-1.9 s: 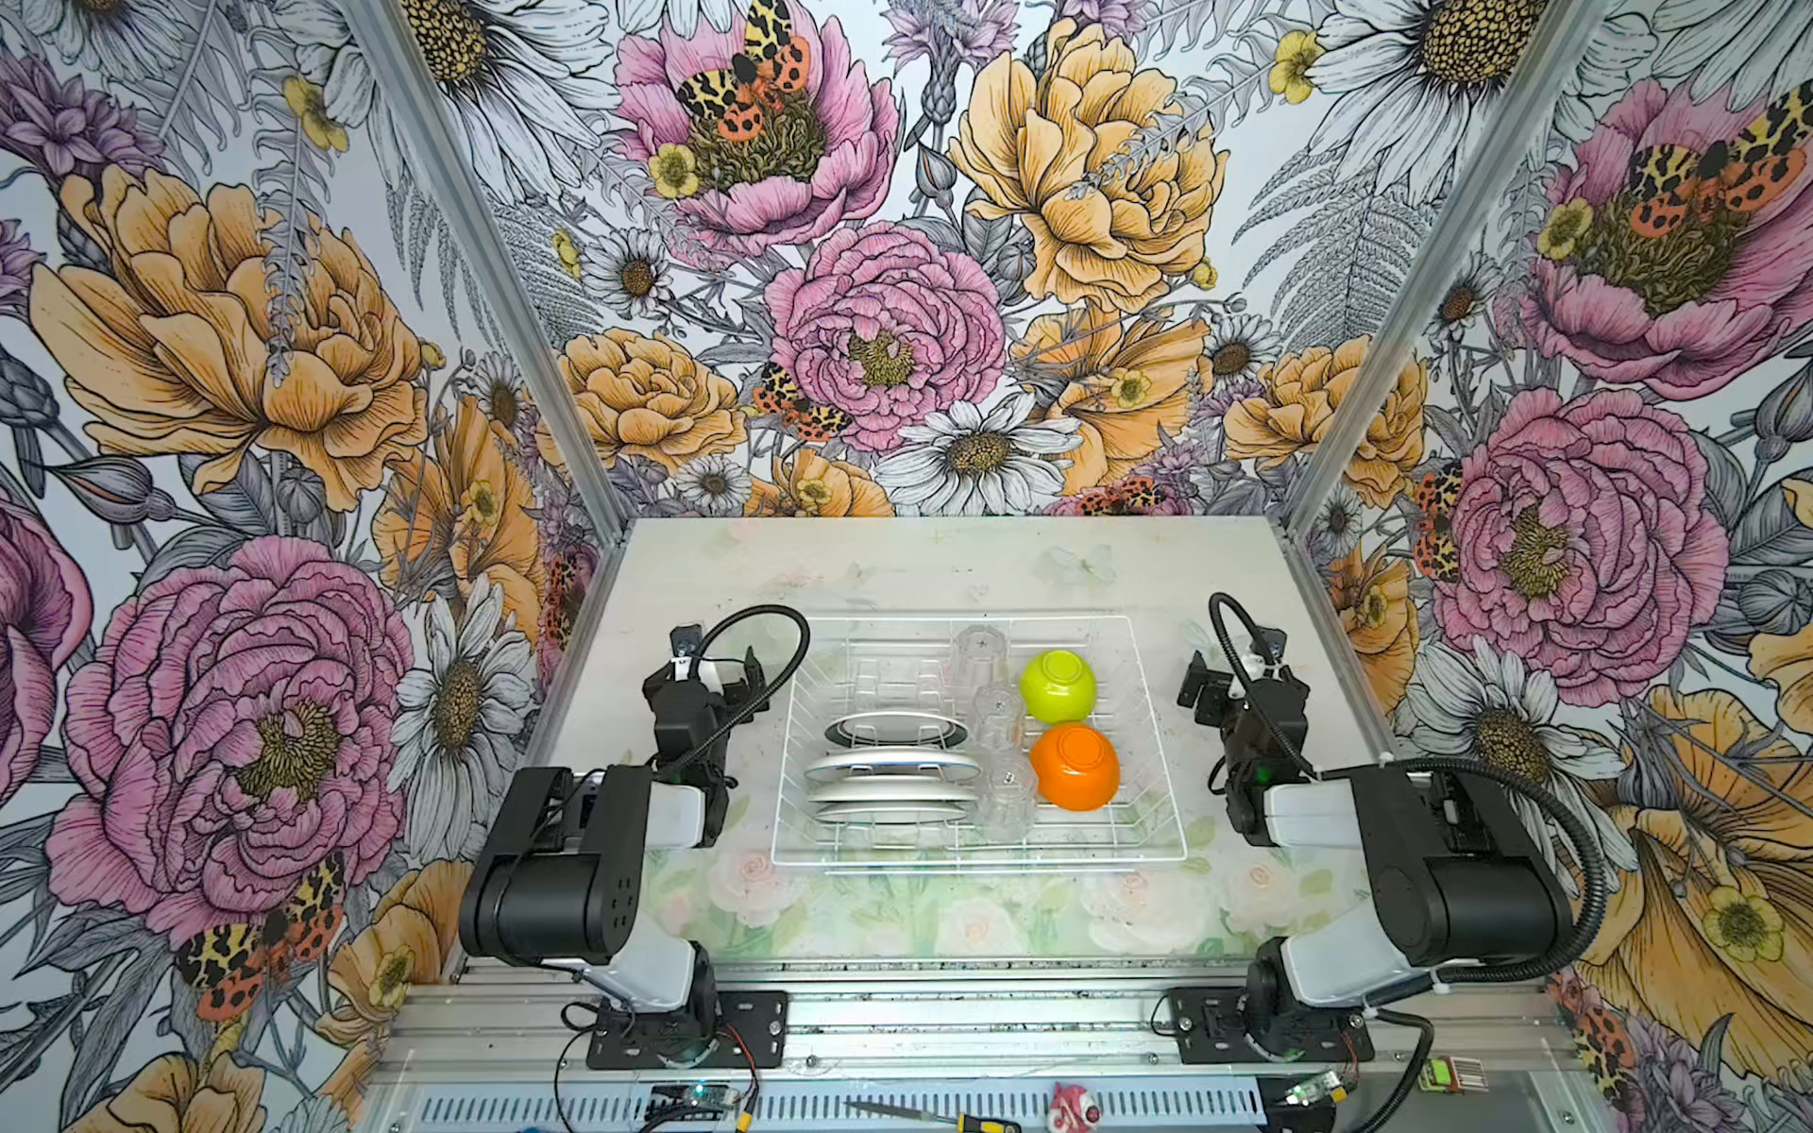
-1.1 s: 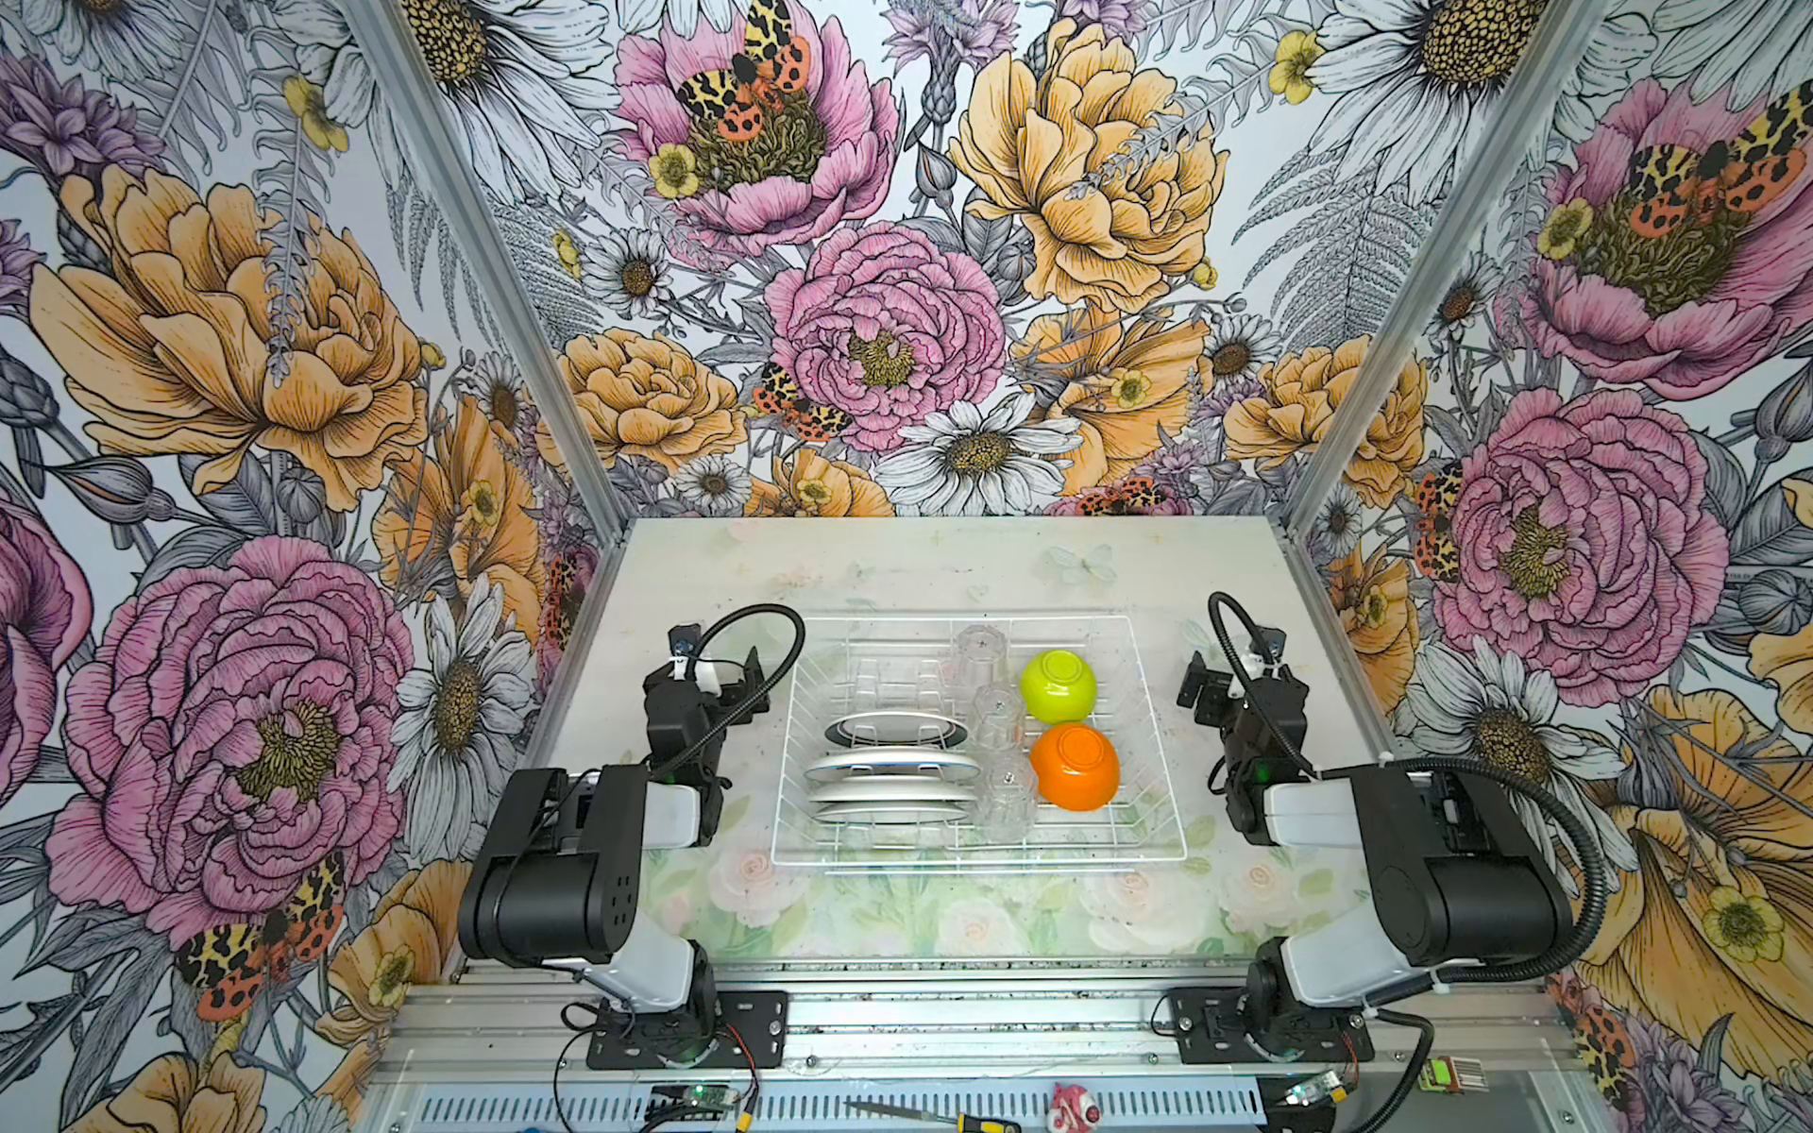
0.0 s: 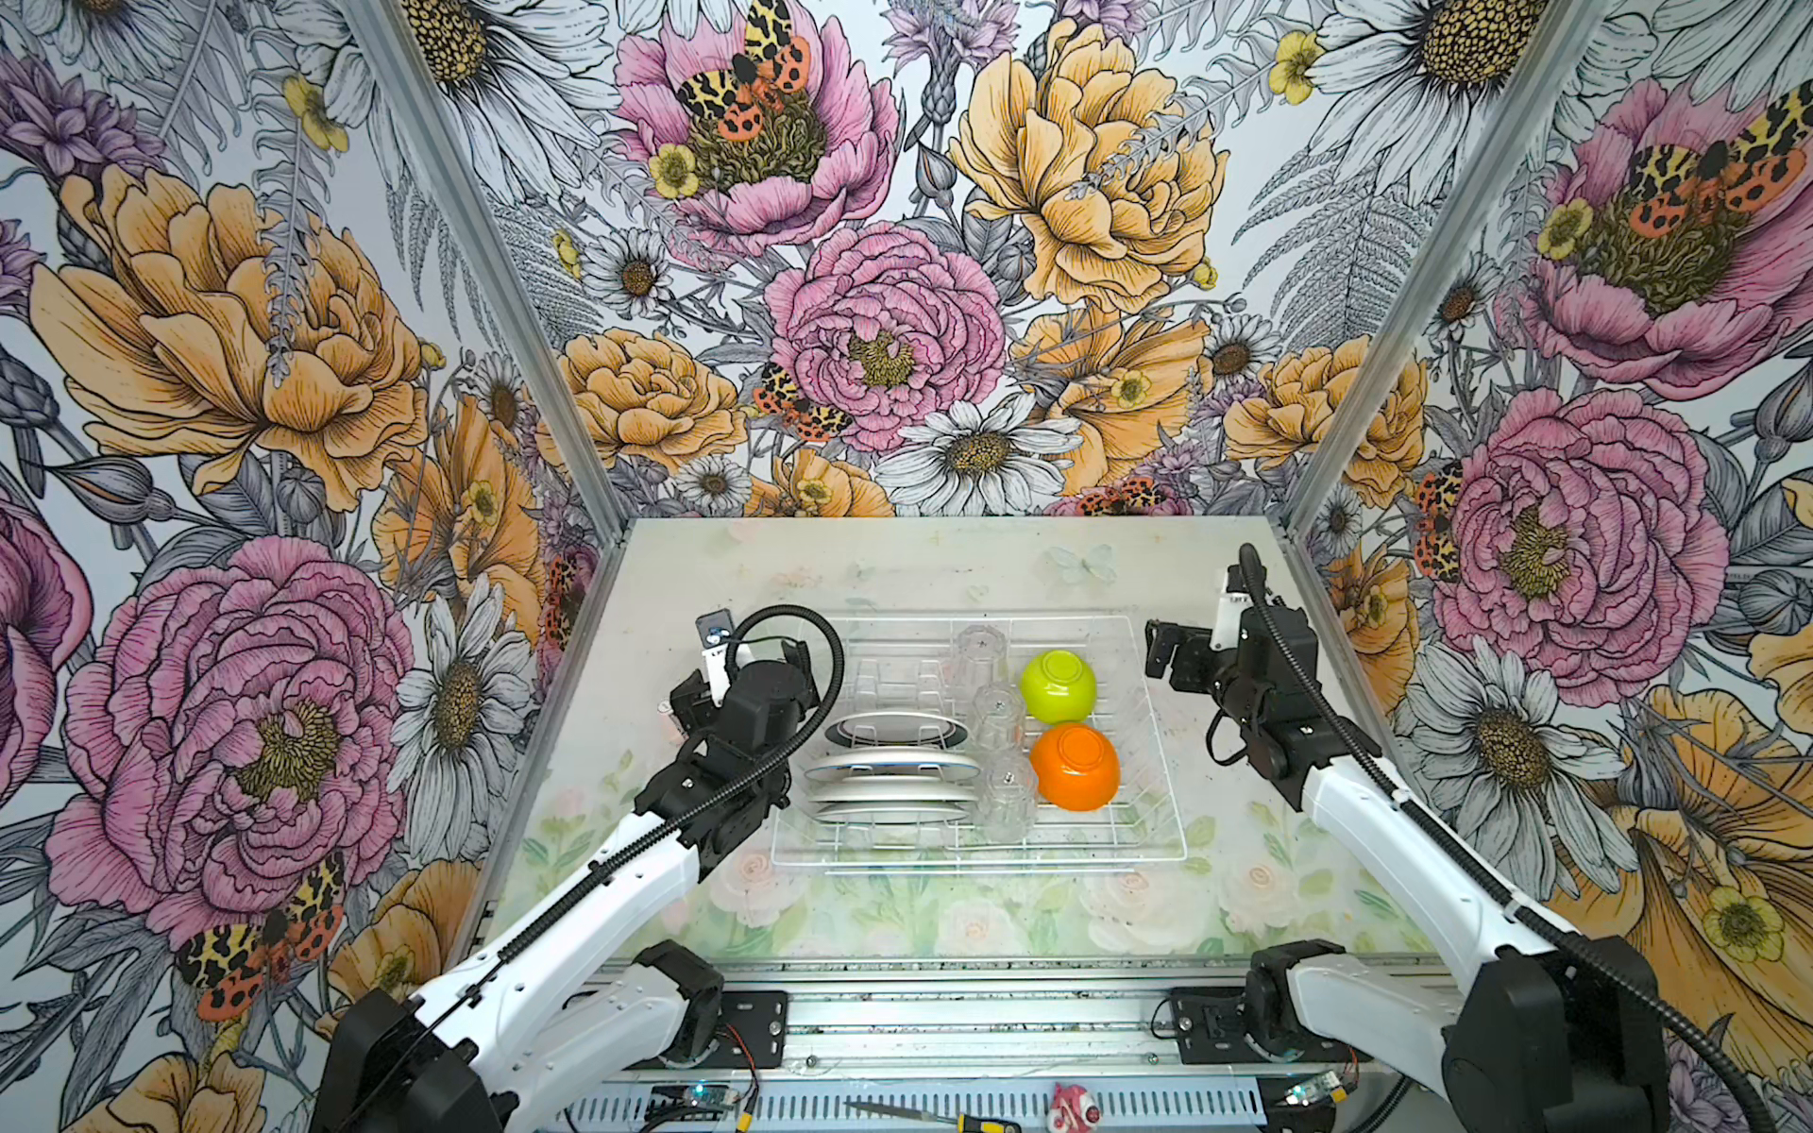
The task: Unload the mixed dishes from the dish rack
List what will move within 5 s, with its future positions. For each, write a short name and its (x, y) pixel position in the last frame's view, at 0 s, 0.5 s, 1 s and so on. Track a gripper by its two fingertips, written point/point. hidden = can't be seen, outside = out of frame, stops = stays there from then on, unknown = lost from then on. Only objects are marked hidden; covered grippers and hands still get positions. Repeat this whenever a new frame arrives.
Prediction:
white wire dish rack: (972, 739) (972, 739) (972, 739) (971, 731) (970, 720) (970, 708) (992, 665) (992, 654) (991, 661) (985, 672) (978, 681)
white plate with thin dark rim: (892, 802) (892, 802) (892, 802) (893, 794) (894, 785) (896, 772) (904, 716) (904, 700) (902, 709) (900, 725) (897, 736)
plate with teal and red rim: (892, 770) (892, 770) (892, 770) (893, 762) (894, 752) (896, 738) (904, 685) (906, 671) (904, 679) (899, 693) (894, 703)
small dark-rimmed plate: (895, 734) (895, 734) (895, 734) (895, 721) (895, 707) (896, 691) (910, 642) (912, 629) (909, 640) (904, 658) (900, 673)
lime green bowl: (1057, 685) (1057, 685) (1057, 685) (1052, 675) (1047, 663) (1044, 650) (1060, 625) (1065, 617) (1061, 621) (1055, 627) (1049, 633)
orange bowl: (1074, 765) (1074, 765) (1074, 765) (1071, 753) (1068, 740) (1066, 726) (1074, 696) (1074, 688) (1074, 693) (1069, 700) (1064, 706)
clear glass: (980, 660) (980, 660) (980, 660) (977, 650) (973, 639) (970, 627) (989, 597) (994, 586) (990, 591) (983, 600) (976, 607)
clear glass: (992, 719) (992, 719) (992, 719) (990, 710) (988, 699) (987, 686) (1000, 648) (1003, 637) (1000, 643) (995, 653) (990, 661)
clear glass: (1006, 790) (1006, 790) (1006, 790) (1006, 780) (1006, 768) (1006, 753) (1011, 710) (1011, 697) (1009, 704) (1005, 716) (1002, 726)
robot's left gripper: (703, 672)/(783, 647) (742, 710)/(821, 695) (747, 735)/(824, 719) (753, 735)/(829, 719) (750, 718)/(825, 702) (755, 706)/(829, 689) (753, 706)/(829, 691) (769, 713)/(845, 703) (785, 713)/(861, 708) stops
robot's right gripper: (1150, 625)/(1222, 634) (1125, 687)/(1185, 697) (1117, 722)/(1156, 727) (1133, 716)/(1144, 718) (1123, 698)/(1127, 698) (1122, 675)/(1126, 675) (1133, 652)/(1136, 653) (1134, 645)/(1137, 646) (1139, 650)/(1142, 651) (1137, 656)/(1141, 656) (1117, 660)/(1120, 660)

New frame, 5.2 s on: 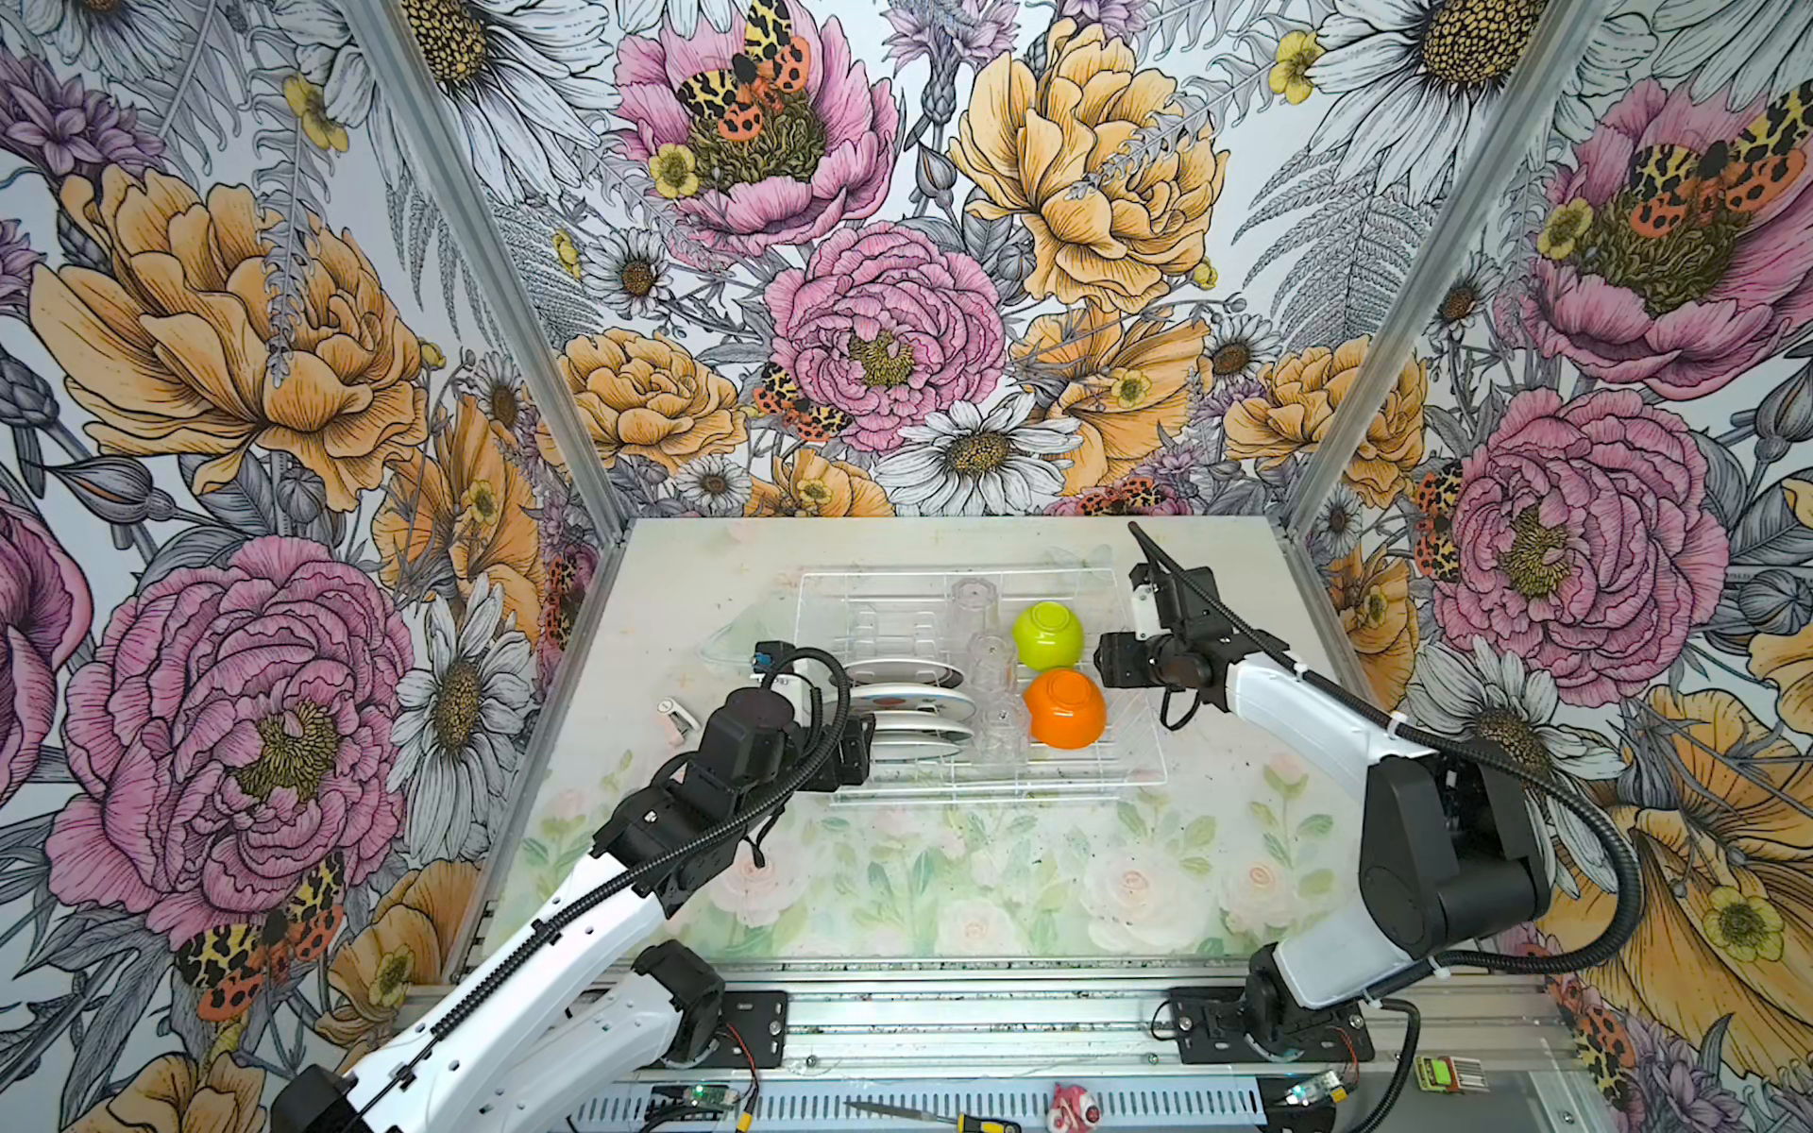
white plate with thin dark rim: (895, 736) (895, 736) (895, 736) (895, 736) (895, 736) (895, 736) (898, 736) (913, 730) (924, 718) (926, 711) (927, 701)
plate with teal and red rim: (892, 705) (892, 705) (892, 705) (892, 705) (892, 705) (892, 705) (892, 705) (907, 704) (916, 699) (922, 698) (933, 706)
lime green bowl: (1045, 634) (1045, 634) (1045, 634) (1045, 634) (1045, 634) (1045, 634) (1045, 634) (1038, 617) (1034, 608) stops
orange bowl: (1062, 708) (1062, 708) (1062, 708) (1062, 708) (1062, 708) (1062, 708) (1062, 708) (1065, 685) (1065, 675) (1066, 664) (1068, 657)
clear glass: (1000, 728) (1000, 728) (1000, 728) (1000, 728) (1000, 728) (1000, 728) (1000, 728) (1017, 711) (1026, 701) (1031, 693) (1035, 688)
robot's left gripper: (799, 720)/(873, 722) (837, 742)/(881, 750) (856, 737)/(898, 751) (856, 728)/(898, 745) (867, 732)/(907, 751) (875, 726)/(912, 747) (881, 721)/(913, 744) (868, 725)/(883, 737) (846, 729)/(852, 734) (847, 724)/(851, 727) (861, 716)/(865, 718)

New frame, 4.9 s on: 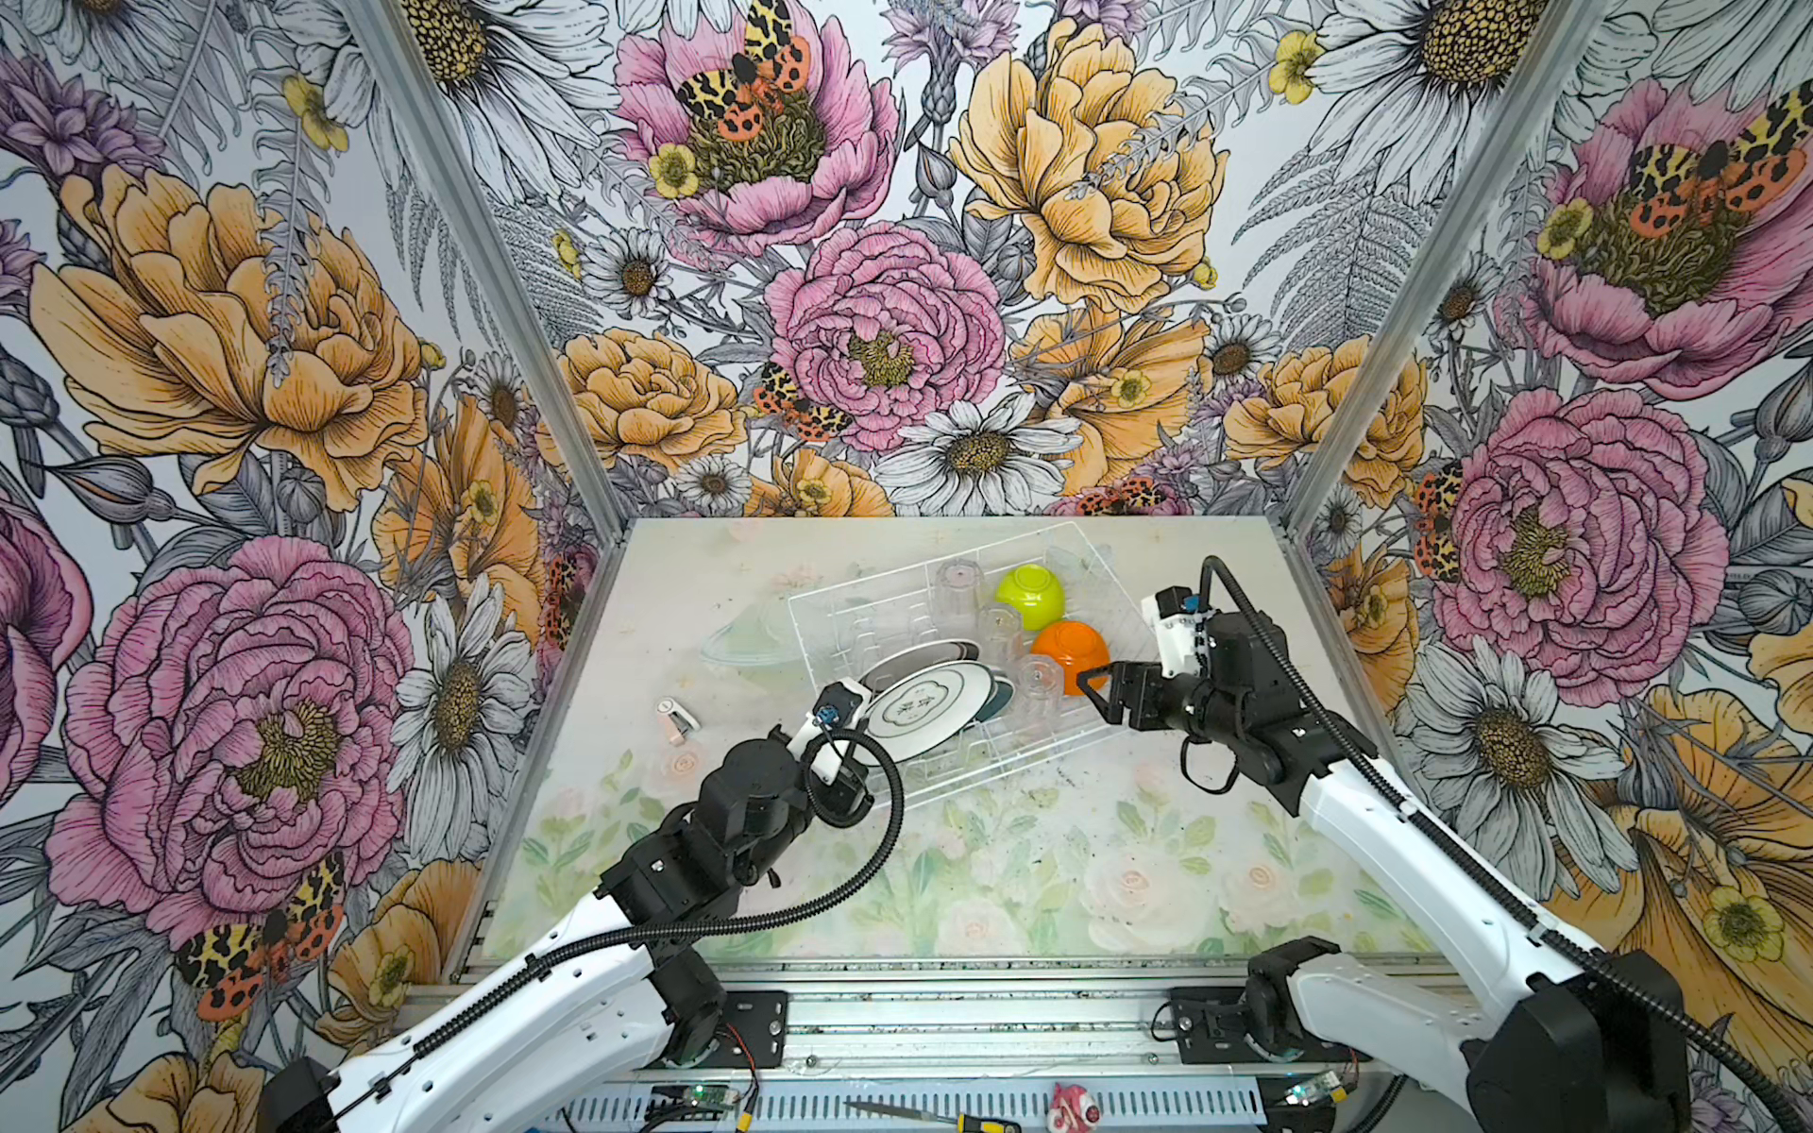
white plate with thin dark rim: (924, 708) (943, 674) (960, 620) (985, 616) (981, 600) (986, 593) (1071, 562) (1140, 553) (1176, 590) (1213, 626) (1228, 654)
robot's left gripper: (859, 718)/(863, 720) (878, 684)/(882, 686) (899, 641)/(903, 642) (922, 640)/(926, 641) (916, 618)/(919, 618) (889, 614)/(944, 616) (862, 632)/(921, 630) (862, 643)/(927, 647) (883, 674)/(943, 699) (906, 677)/(962, 718) (906, 676)/(962, 718)
robot's right gripper: (1079, 679)/(1124, 679) (1067, 660)/(1106, 661) (1042, 641)/(1068, 641) (1018, 631)/(1032, 630) (1026, 605)/(1027, 605) (1025, 607)/(1027, 607) (1076, 586)/(1078, 586) (1201, 580)/(1203, 582) (1269, 607)/(1271, 610) (1275, 645)/(1276, 648) (1253, 680)/(1254, 683)

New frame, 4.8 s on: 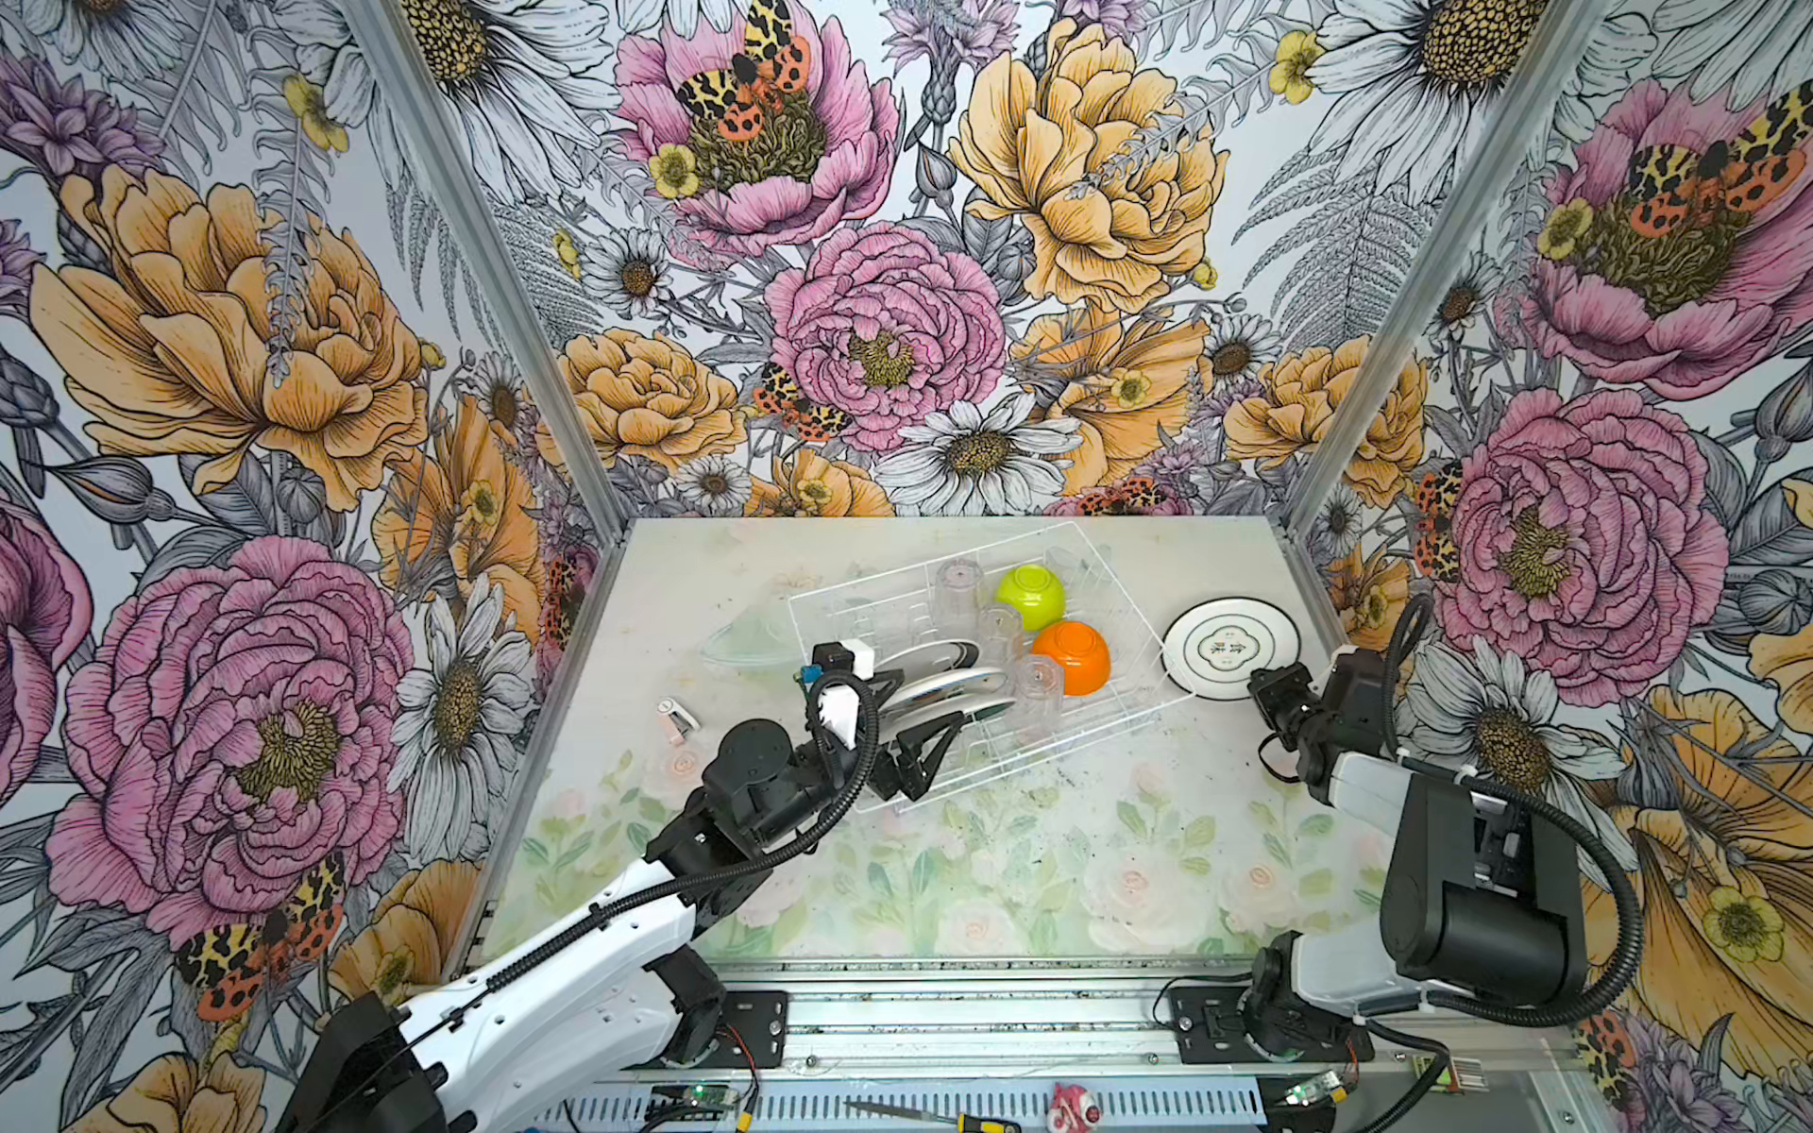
robot's right gripper: (1257, 673)/(1259, 676) (1248, 689)/(1249, 692) (1243, 698)/(1249, 708) (1237, 699)/(1250, 724) (1243, 700)/(1271, 743) (1230, 695)/(1262, 730) (1187, 615)/(1225, 637) (1135, 635)/(1174, 648) (1145, 642)/(1169, 649) (1143, 661)/(1158, 664) (1132, 688)/(1159, 695)

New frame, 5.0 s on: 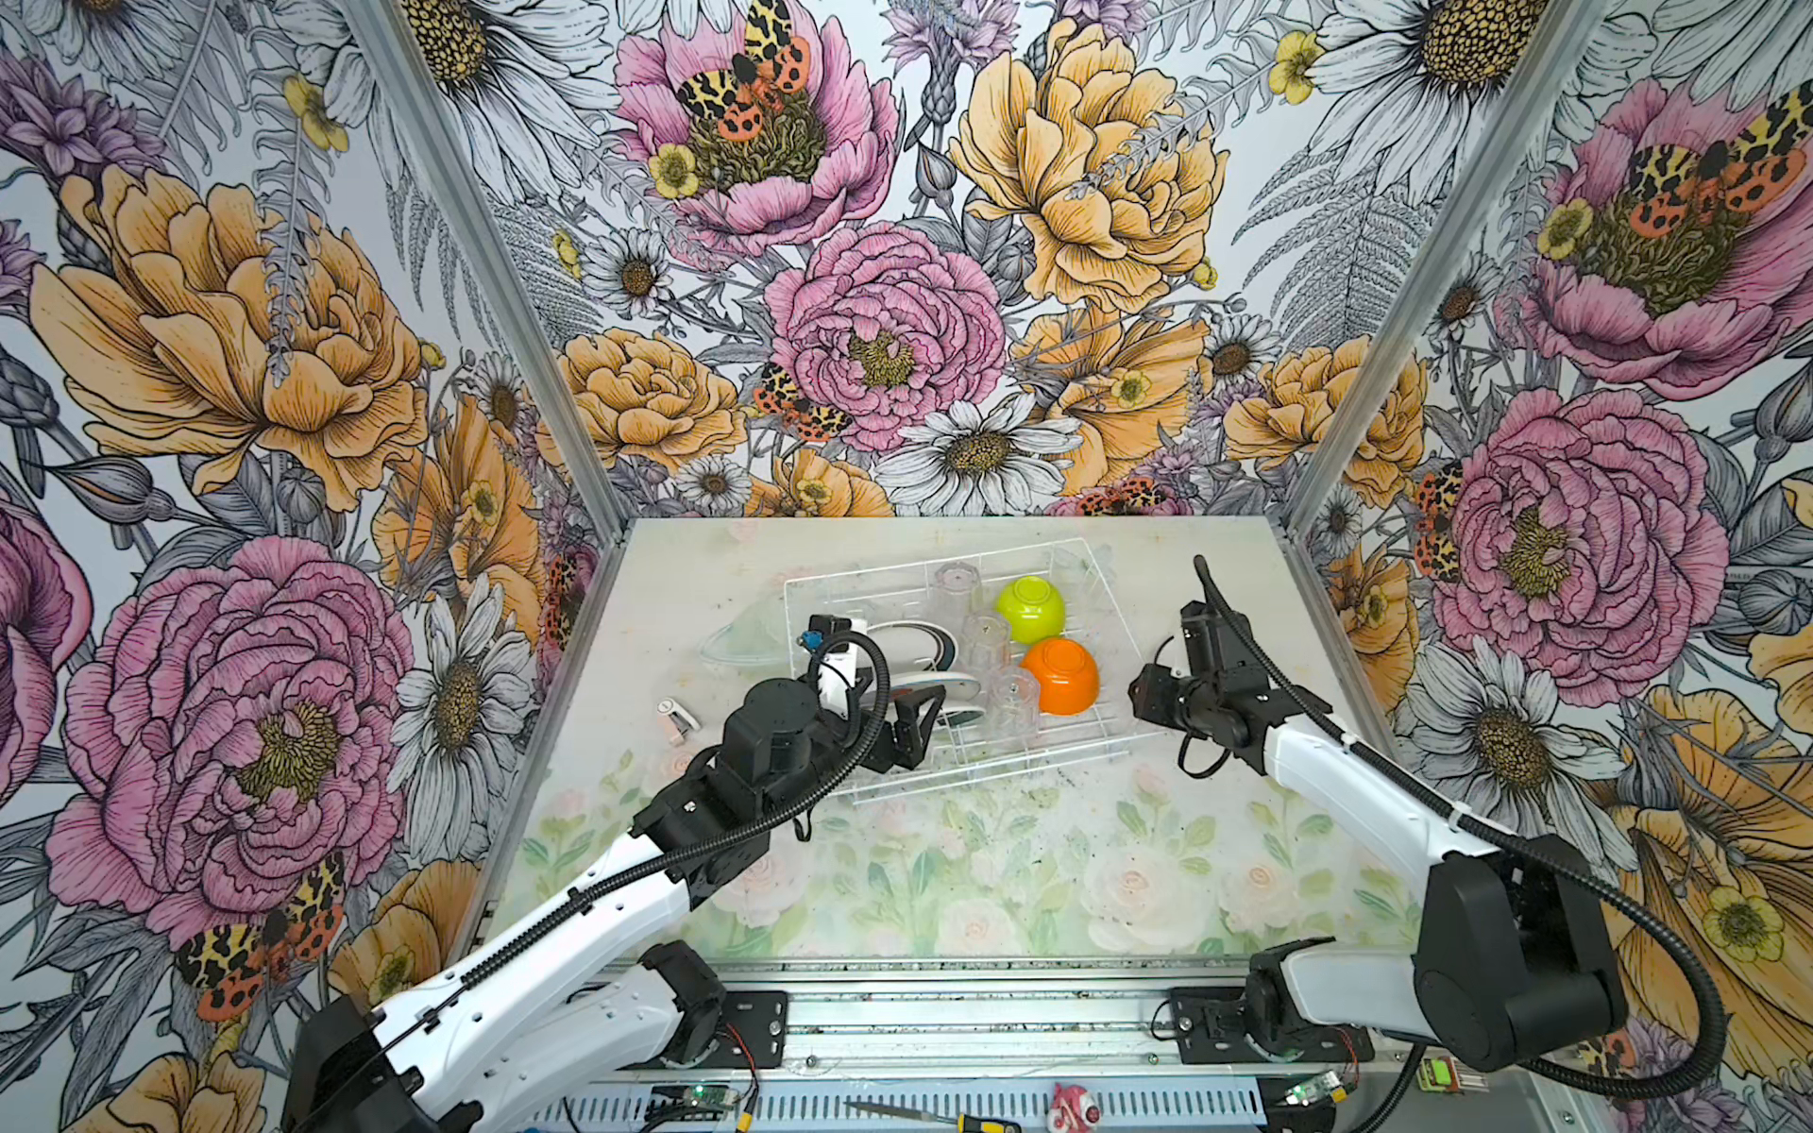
robot's left gripper: (875, 673)/(942, 692) (840, 721)/(914, 736) (838, 732)/(913, 755) (848, 720)/(919, 751) (855, 715)/(910, 741) (866, 706)/(910, 728) (860, 692)/(893, 709) (844, 696)/(866, 706) (826, 677)/(845, 683) stops
robot's right gripper: (1132, 688)/(1159, 695) (1127, 693)/(1168, 704) (1129, 721)/(1167, 732) (1127, 725)/(1163, 736) (1125, 710)/(1161, 720) (1115, 705)/(1153, 716) (1114, 698)/(1154, 709) (1111, 700)/(1151, 712) (1103, 698)/(1143, 709) (1090, 694)/(1130, 703) (1078, 693)/(1118, 702)

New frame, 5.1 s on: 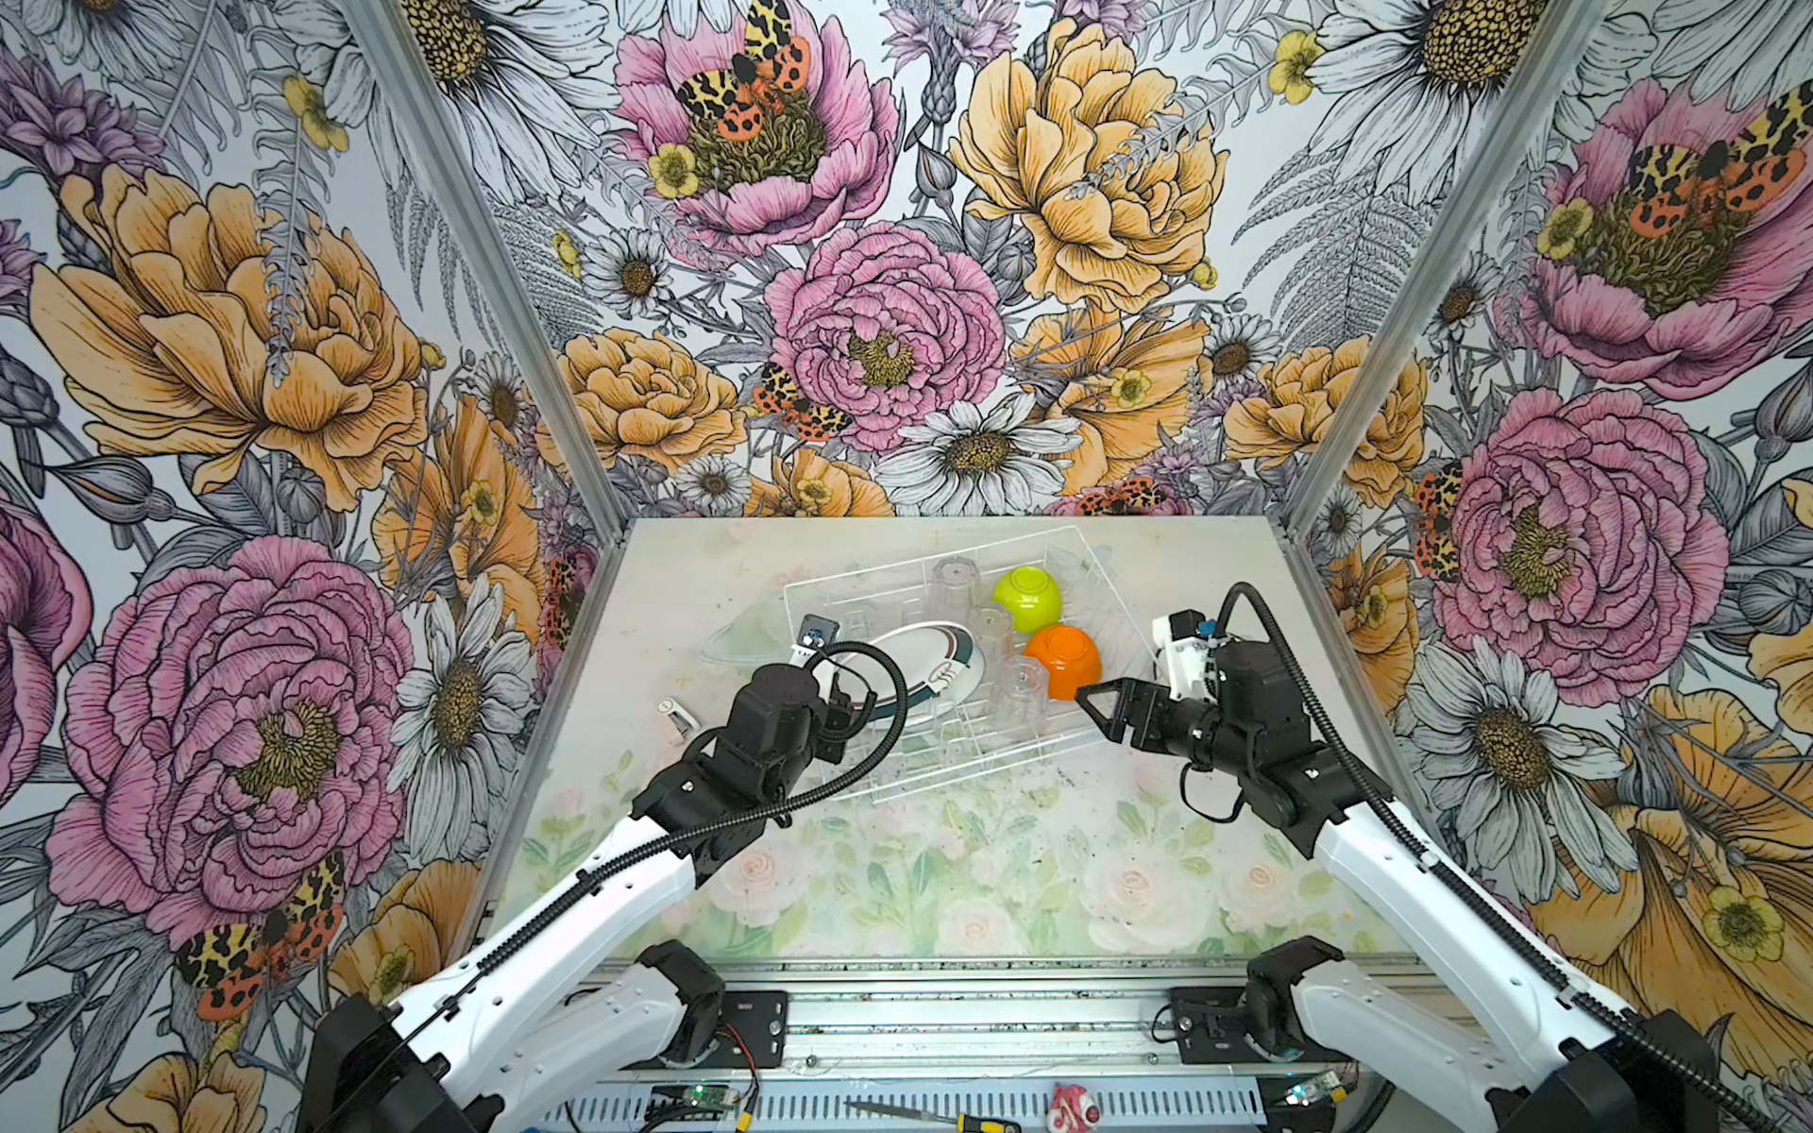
plate with teal and red rim: (901, 677) (906, 656) (904, 645) (900, 636) (912, 624) (935, 608) (946, 603) (949, 601) stops
robot's left gripper: (823, 674)/(835, 677) (831, 658)/(838, 659) (830, 650)/(835, 651) (823, 643)/(828, 643) (840, 636)/(844, 635) (861, 616)/(865, 616) (872, 621)/(875, 621) (873, 618)/(877, 617) (883, 621)/(887, 621) (881, 617)/(886, 616) (855, 611)/(908, 606)
robot's right gripper: (1077, 694)/(1118, 702) (1073, 695)/(1113, 703) (1066, 697)/(1106, 704) (1057, 683)/(1096, 691) (1034, 653)/(1066, 664) (1005, 642)/(1032, 650) (1011, 631)/(1030, 637) stops

